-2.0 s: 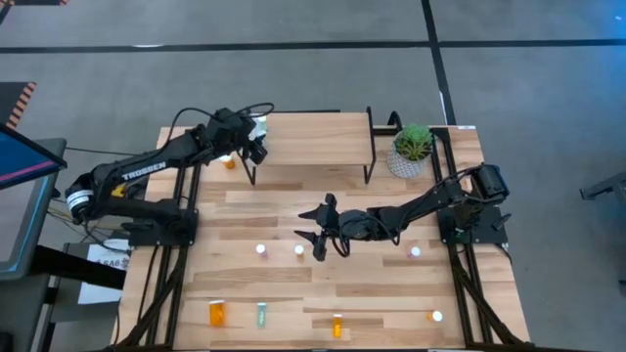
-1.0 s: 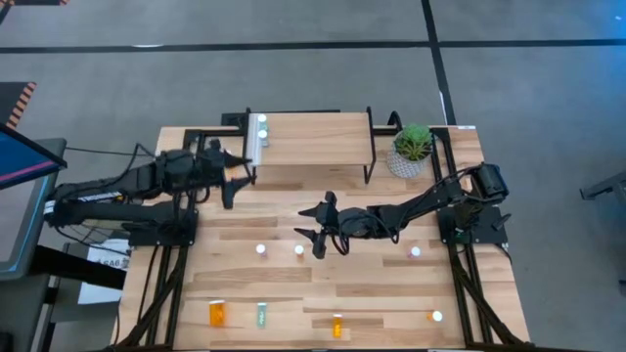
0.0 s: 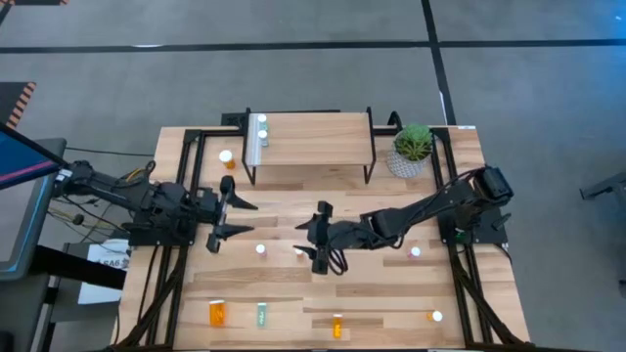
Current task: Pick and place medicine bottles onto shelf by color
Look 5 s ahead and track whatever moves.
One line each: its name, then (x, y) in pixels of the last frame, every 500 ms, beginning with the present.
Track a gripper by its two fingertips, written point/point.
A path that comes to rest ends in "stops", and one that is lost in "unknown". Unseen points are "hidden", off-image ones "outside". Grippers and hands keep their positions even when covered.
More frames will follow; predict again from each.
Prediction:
green medicine bottle with white cap: (261, 315) (261, 315) (261, 315) (261, 315) (261, 315) (261, 315) (261, 315) (261, 315) (254, 303) (247, 298) (246, 295)
robot's left gripper: (259, 210)/(255, 228) (262, 255)/(256, 272) (265, 264)/(262, 279) (253, 276)/(253, 290) (249, 292)/(249, 304) (260, 309)/(260, 322) (264, 314)/(262, 327) (265, 321)/(260, 334) (261, 303)/(258, 315) (250, 290)/(251, 302) (246, 298)/(251, 310)
robot's right gripper: (294, 246)/(296, 228) (300, 266)/(302, 247) (308, 261)/(311, 242) (305, 258)/(308, 240) (302, 277)/(304, 257) stops

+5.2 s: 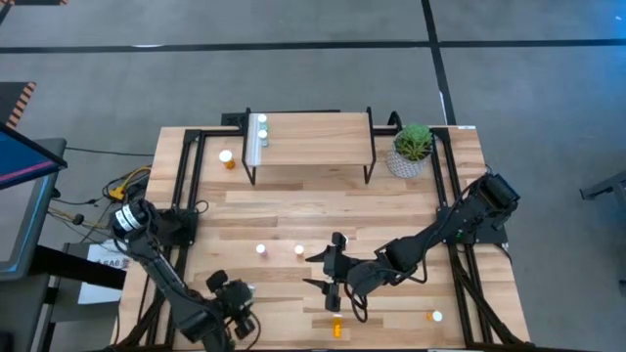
green medicine bottle with white cap: (247, 294) hidden hidden (250, 281) (256, 234) (277, 217) (263, 170) (262, 151) (263, 151) (259, 195) (256, 230)
robot's left gripper: (246, 291)/(252, 301) (242, 285)/(249, 294) (242, 285)/(246, 291) (252, 274)/(254, 281) (263, 234)/(265, 241) (285, 209)/(287, 216) (267, 159)/(270, 164) (266, 145)/(270, 149) (270, 146)/(274, 149) (263, 184)/(264, 190) (262, 231)/(261, 238)
robot's right gripper: (303, 279)/(306, 259) (303, 279)/(306, 259) (303, 279)/(306, 259) (303, 279)/(306, 260) (303, 279)/(306, 260) (304, 284)/(307, 264) (300, 268)/(304, 249) (299, 264)/(304, 245) (300, 265)/(305, 246) (293, 265)/(298, 245) (279, 250)/(282, 230)

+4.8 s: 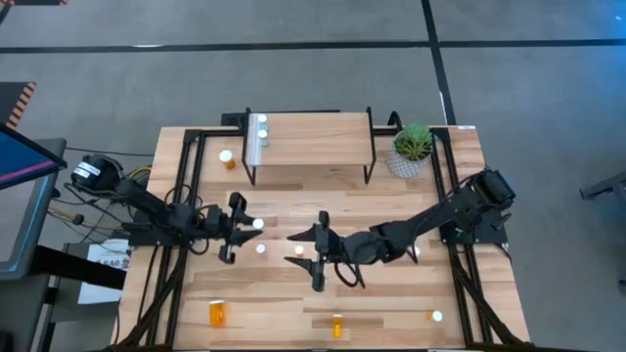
green medicine bottle with white cap: (256, 227) (255, 234) (256, 236) (265, 238) (273, 241) (272, 242) (271, 243) (271, 243) (270, 242) (263, 239) (263, 241)
robot's left gripper: (264, 224)/(263, 231) (262, 231)/(261, 238) (263, 233)/(261, 240) (269, 232)/(267, 238) (278, 238)/(277, 245) (278, 238)/(277, 245) (276, 240)/(275, 247) (276, 239)/(275, 246) (275, 237)/(275, 245) (268, 233)/(267, 240) (269, 237)/(268, 244)
robot's right gripper: (284, 257)/(287, 236) (276, 237)/(278, 218) (260, 237)/(263, 219) (261, 238)/(264, 220) (262, 241)/(265, 223) (263, 242)/(265, 230) (264, 248)/(266, 236) (264, 250)/(266, 237) (264, 250)/(265, 235) stops

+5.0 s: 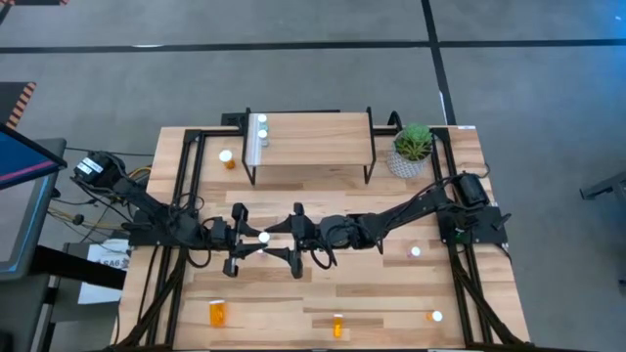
green medicine bottle with white cap: (263, 241) (264, 241) (264, 242) (264, 241) (262, 228) (259, 200) (265, 168) (269, 150) (266, 146) (263, 151) (263, 153)
robot's left gripper: (269, 237)/(268, 244) (269, 237)/(269, 244) (269, 239)/(268, 246) (270, 238)/(269, 246) (267, 221)/(268, 237) (238, 201)/(244, 218) (234, 200)/(240, 217) (232, 197)/(240, 213) (233, 190)/(242, 206) stops
robot's right gripper: (263, 251)/(265, 231) (262, 248)/(265, 228) (263, 245)/(265, 230) (263, 242)/(264, 233) (263, 236)/(264, 227) (261, 206)/(264, 198) (263, 163)/(267, 156) (269, 150)/(273, 143) (263, 151)/(266, 144) stops

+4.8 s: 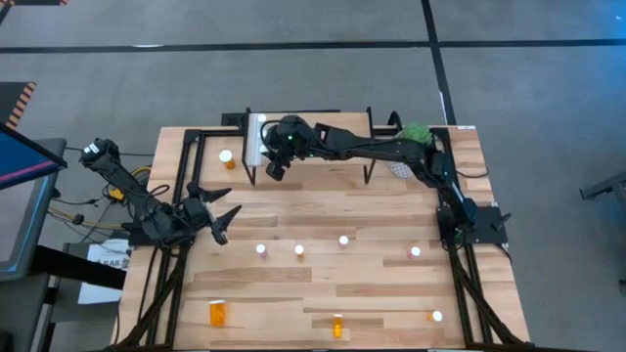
robot's left gripper: (232, 190)/(242, 205) (233, 190)/(242, 206) (233, 190)/(242, 206) (233, 190)/(242, 206) (233, 191)/(242, 207) (235, 193)/(243, 209) (238, 184)/(247, 200) (242, 178)/(251, 193) (247, 185)/(255, 201) stops
robot's right gripper: (264, 154)/(267, 147) (261, 154)/(265, 147) (261, 154)/(264, 147) (261, 156)/(267, 144) (273, 198)/(275, 183) (301, 211)/(306, 197) (315, 213)/(320, 200) (309, 239)/(313, 225) (307, 243)/(312, 229) (302, 236)/(308, 222) (303, 237)/(308, 223)

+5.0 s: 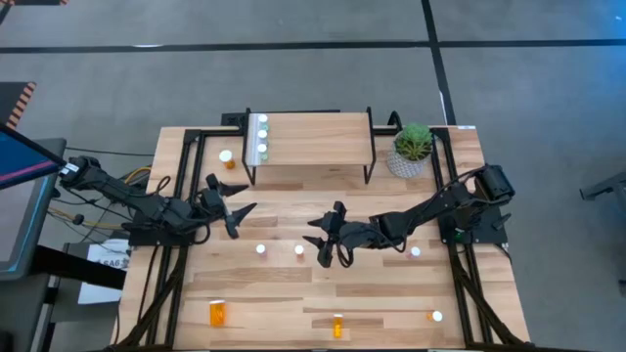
purple medicine bottle with white cap: hidden hidden hidden hidden hidden hidden hidden hidden hidden (309, 165) (303, 129)
robot's left gripper: (250, 187)/(257, 203) (251, 190)/(258, 207) (253, 193)/(258, 210) (254, 194)/(258, 211) (254, 194)/(258, 211) (254, 194)/(258, 211) (254, 194)/(258, 211) (253, 194)/(258, 211) (254, 195)/(258, 212) (244, 191)/(248, 208) (236, 185)/(240, 201)
robot's right gripper: (303, 237)/(308, 223) (307, 237)/(313, 223) (310, 242)/(316, 228) (331, 242)/(340, 230) (338, 241)/(347, 230) (339, 246)/(348, 235) (341, 243)/(347, 237) (329, 235)/(334, 229) (307, 198)/(312, 191) (306, 168)/(311, 161) (298, 132)/(303, 126)

